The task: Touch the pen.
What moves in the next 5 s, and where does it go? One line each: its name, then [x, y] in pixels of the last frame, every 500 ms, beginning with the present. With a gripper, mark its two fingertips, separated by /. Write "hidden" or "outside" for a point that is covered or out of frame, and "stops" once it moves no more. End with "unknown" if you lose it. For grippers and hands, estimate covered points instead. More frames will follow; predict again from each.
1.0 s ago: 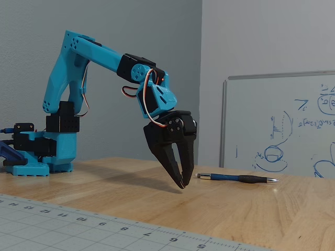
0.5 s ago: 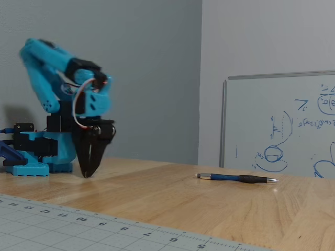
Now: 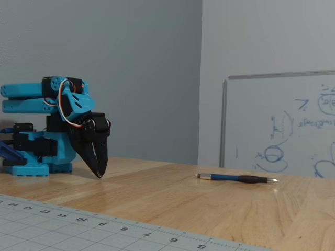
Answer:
gripper: [102, 178]/[102, 178] [102, 178]/[102, 178] [109, 168]/[109, 168] [136, 138]/[136, 138] [177, 149]/[177, 149] [203, 153]/[203, 153] [216, 162]/[216, 162] [215, 167]/[215, 167] [213, 170]/[213, 170] [210, 176]/[211, 176] [210, 176]/[211, 176]

